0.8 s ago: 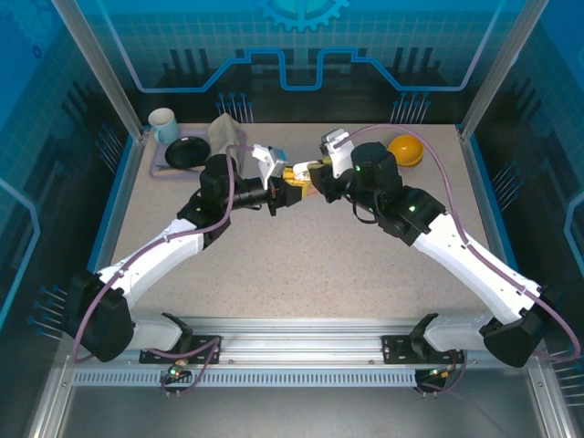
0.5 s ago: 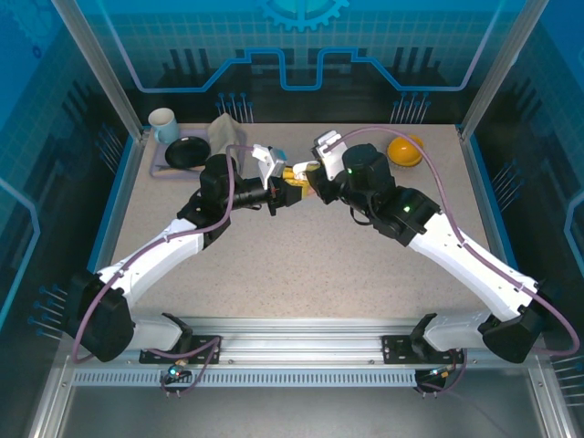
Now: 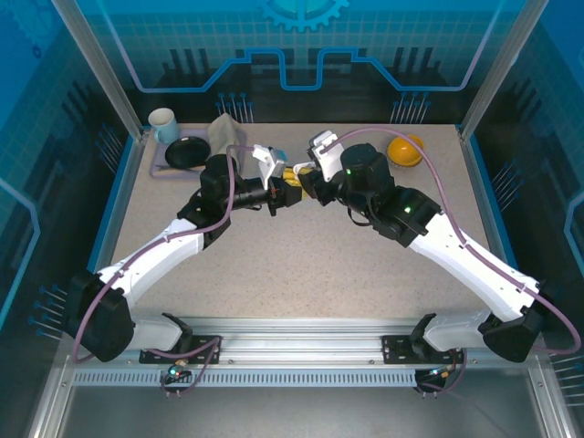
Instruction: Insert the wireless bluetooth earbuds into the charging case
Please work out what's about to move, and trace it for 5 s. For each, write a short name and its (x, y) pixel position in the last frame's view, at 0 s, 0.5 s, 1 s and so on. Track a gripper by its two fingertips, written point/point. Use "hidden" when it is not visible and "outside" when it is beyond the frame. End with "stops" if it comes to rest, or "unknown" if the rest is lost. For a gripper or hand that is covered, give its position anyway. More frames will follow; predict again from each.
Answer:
white charging case: (308, 173) (308, 173) (308, 174) (308, 174) (314, 182) (320, 193) (325, 202) (321, 208) (316, 214) (313, 219) (313, 219)
robot's left gripper: (308, 179)/(310, 184) (308, 177)/(310, 183) (308, 178)/(310, 183) (308, 180)/(311, 186) (312, 184)/(315, 190) (316, 190)/(318, 194) (325, 209)/(328, 208) (314, 222)/(321, 219) (279, 210)/(298, 201) (226, 177)/(258, 181) (187, 196)/(220, 198)
robot's right gripper: (303, 172)/(316, 162) (302, 171)/(322, 160) (321, 153)/(341, 147) (302, 138)/(317, 136) (319, 172)/(330, 169) (357, 194)/(371, 196) (360, 208)/(374, 212) (360, 206)/(375, 211) (361, 194)/(394, 205) (390, 193)/(425, 198) (390, 209)/(422, 211)

